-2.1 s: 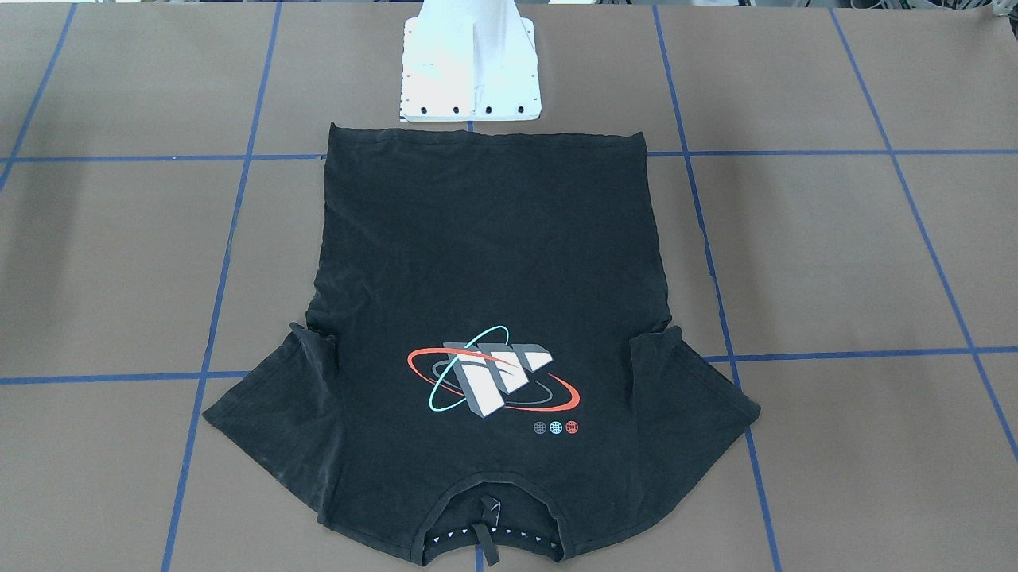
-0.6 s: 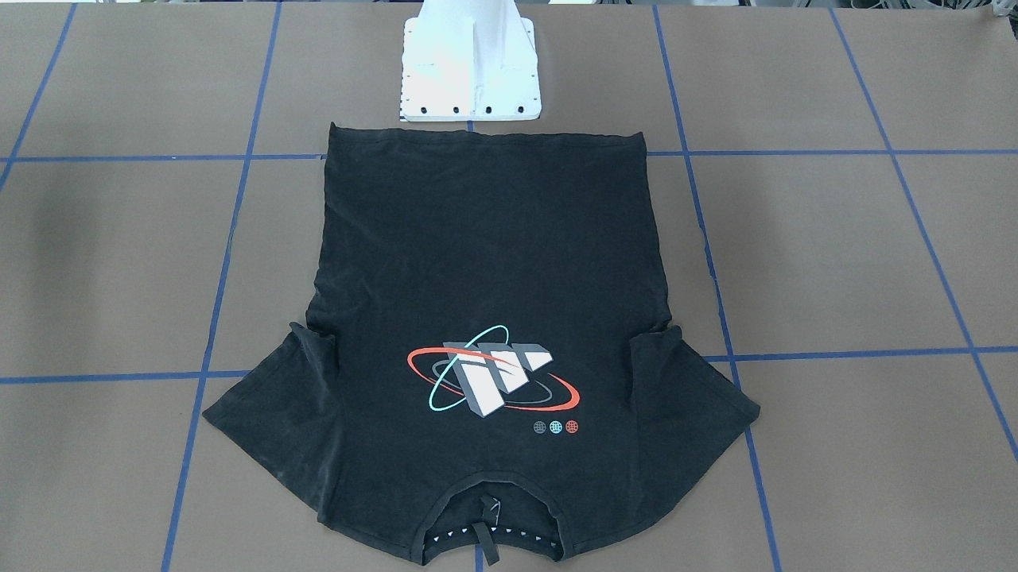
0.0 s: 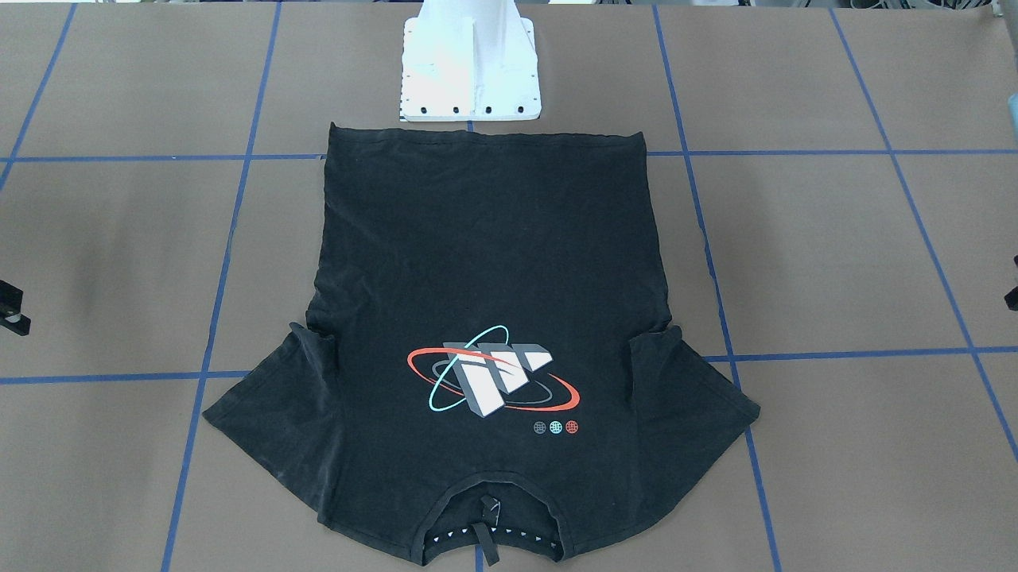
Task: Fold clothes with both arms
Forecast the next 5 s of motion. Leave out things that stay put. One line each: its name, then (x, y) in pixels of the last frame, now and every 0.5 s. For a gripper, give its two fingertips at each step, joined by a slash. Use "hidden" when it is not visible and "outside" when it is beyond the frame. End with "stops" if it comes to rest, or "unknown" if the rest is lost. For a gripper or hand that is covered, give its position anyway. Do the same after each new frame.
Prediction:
robot's left gripper: outside/(1013, 306) outside/(983, 318) outside/(977, 323) stops
robot's right gripper: (24, 330)/outside (126, 374)/(56, 395) (206, 412)/(142, 429) (233, 408)/(181, 422) (235, 406)/(193, 417) (231, 408)/(197, 416) (229, 408)/(200, 415) (227, 409)/(204, 414) (221, 412)/(220, 412) (221, 409)/(221, 409) (279, 404)/(279, 404)

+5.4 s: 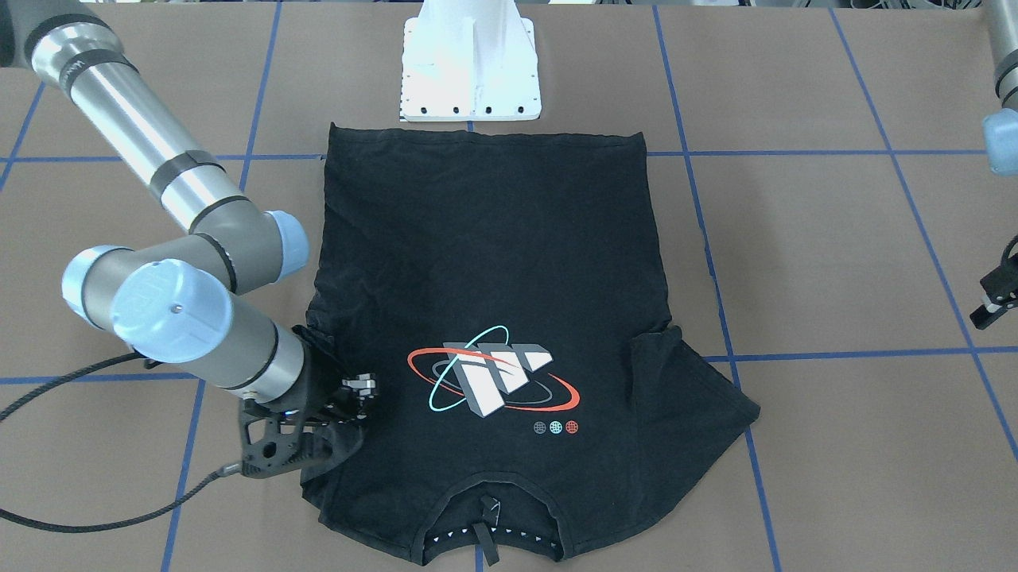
robot's left gripper: outside/(976, 324) outside/(977, 324) outside/(977, 325) outside/(955, 331) (903, 362)/(850, 348) (830, 399)/(779, 389) (789, 418)/(738, 411) (774, 422)/(728, 416) (768, 422)/(727, 416) stops
robot's right gripper: (362, 419)/(362, 420) (421, 454)/(421, 454) (430, 461)/(422, 462) (424, 471)/(361, 481) (350, 466)/(283, 476) (281, 422)/(215, 431) (275, 398)/(209, 408) (276, 396)/(210, 405) stops

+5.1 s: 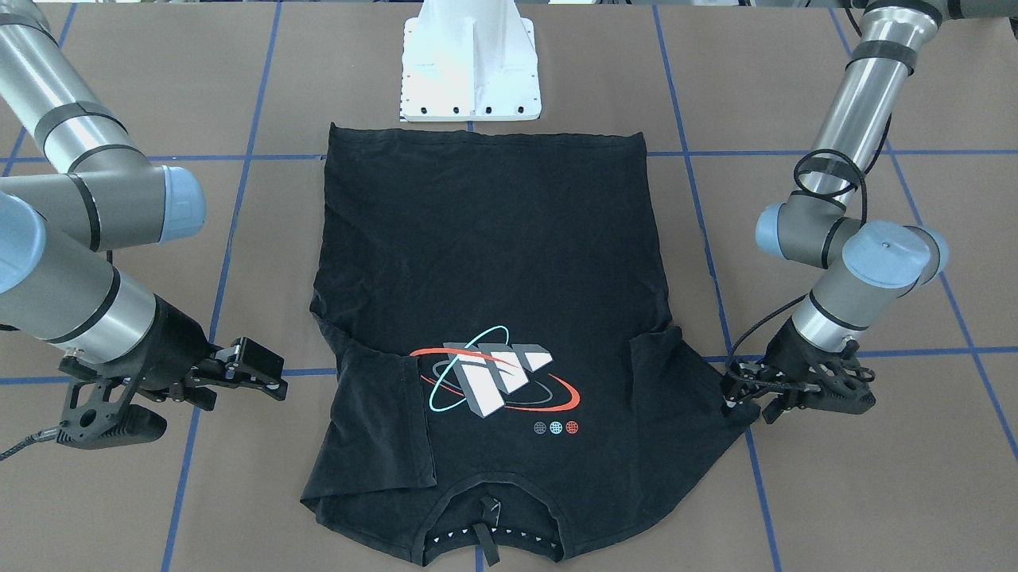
robot's left gripper: (762, 419)/(724, 414) (760, 419)/(724, 414) (750, 419)/(732, 417) (740, 418)/(739, 417) (709, 398)/(708, 398) (621, 404)/(621, 404) (557, 433)/(557, 434) (545, 438)/(543, 439) (556, 424)/(525, 433) (605, 355)/(561, 362) (674, 273)/(629, 271)
robot's right gripper: (283, 393)/(218, 403) (283, 393)/(218, 403) (283, 393)/(218, 403) (282, 393)/(217, 403) (282, 393)/(216, 402) (280, 393)/(216, 402) (279, 391)/(214, 401) (276, 391)/(212, 400) (276, 387)/(212, 396) (246, 335)/(188, 341) (255, 235)/(201, 238)

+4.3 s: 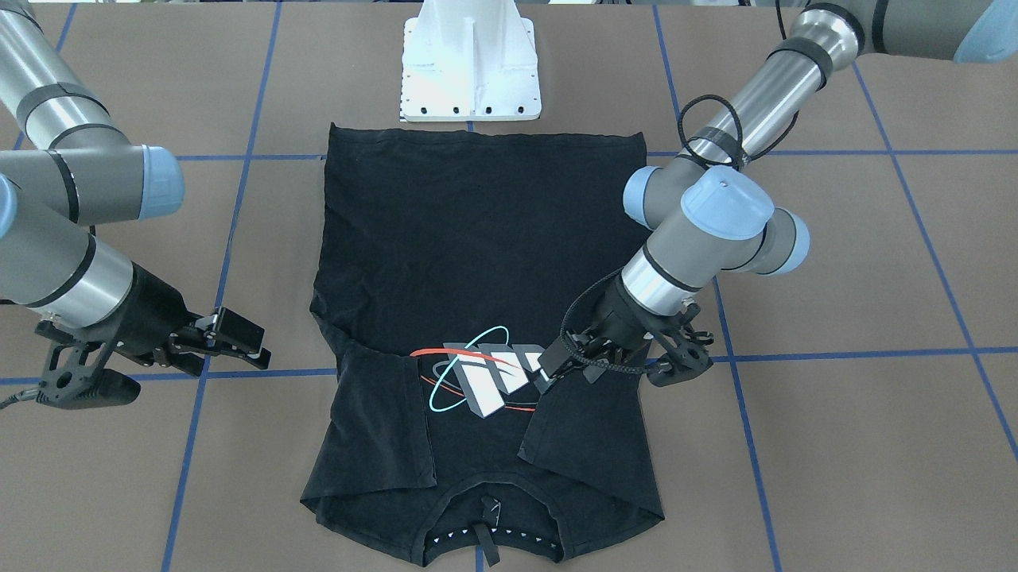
robot's left gripper: (583, 382)/(538, 391) (645, 306)/(600, 309) (696, 250)/(650, 245) (708, 245)/(661, 239) (708, 238)/(662, 230) (708, 237)/(661, 229) (710, 240)/(664, 231) (711, 240)/(665, 232) (711, 240)/(665, 232) (719, 234)/(673, 227) (723, 195)/(684, 187)
robot's right gripper: (267, 363)/(205, 371) (232, 280)/(176, 285) (299, 189)/(247, 192) (343, 140)/(294, 143) (349, 127)/(304, 130) (349, 127)/(312, 130) (348, 127)/(320, 129) (350, 129)/(327, 131) (339, 131)/(337, 131) (346, 118)/(345, 118) (353, 108)/(351, 108)

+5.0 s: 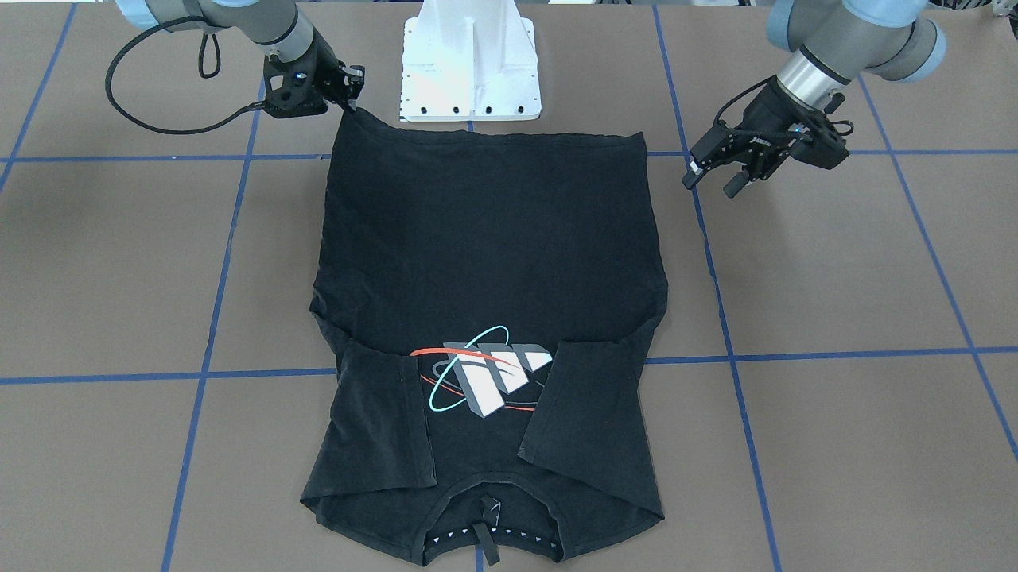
black printed t-shirt: (488, 337) (488, 335) (488, 334) (488, 334) (488, 334) (488, 334) (488, 334) (488, 334) (488, 334) (484, 321) (473, 292)
robot's left gripper: (723, 197)/(685, 188) (678, 158)/(644, 155) (655, 142)/(623, 140) (652, 142)/(620, 141) (648, 140)/(618, 139) (640, 141)/(609, 140) (635, 142)/(610, 142) (632, 143)/(613, 143) (623, 144)/(622, 144) (618, 131)/(617, 131) (617, 96)/(616, 96)
robot's right gripper: (352, 109)/(351, 109) (360, 101)/(359, 102) (362, 97)/(361, 97) (363, 92)/(362, 92) (363, 91)/(362, 92) (363, 91)/(362, 92) (363, 91)/(361, 91) (363, 91)/(362, 91) (363, 90)/(362, 91) (362, 86)/(361, 87) (347, 60)/(346, 60)

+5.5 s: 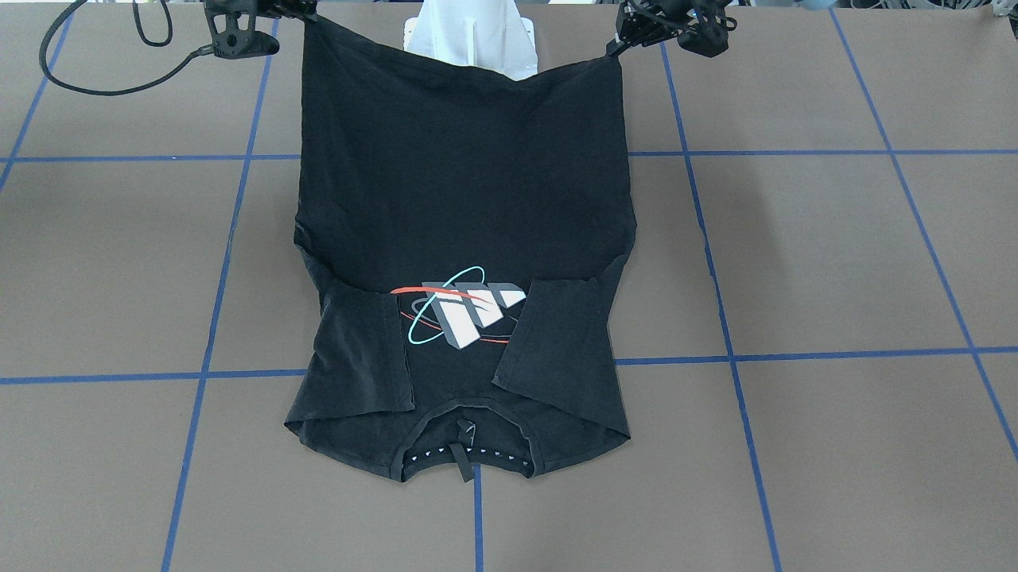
black printed t-shirt: (461, 261) (461, 276) (461, 290) (461, 305) (461, 318) (461, 331) (461, 341) (460, 346) stops
robot's left gripper: (609, 53)/(608, 53) (607, 49)/(606, 48) (614, 100)/(613, 100) (675, 191)/(674, 191) (655, 260)/(654, 260) (636, 283)/(636, 283) (655, 309)/(654, 309) (665, 338)/(665, 339) (672, 356)/(672, 356) (671, 367)/(670, 367) (655, 368)/(654, 369)
robot's right gripper: (313, 17)/(312, 17) (302, 36)/(301, 36) (269, 99)/(268, 99) (245, 199)/(244, 199) (240, 277)/(238, 276) (255, 301)/(254, 301) (242, 327)/(241, 327) (233, 363)/(232, 363) (228, 391)/(226, 390) (227, 401)/(225, 400) (240, 401)/(238, 401)

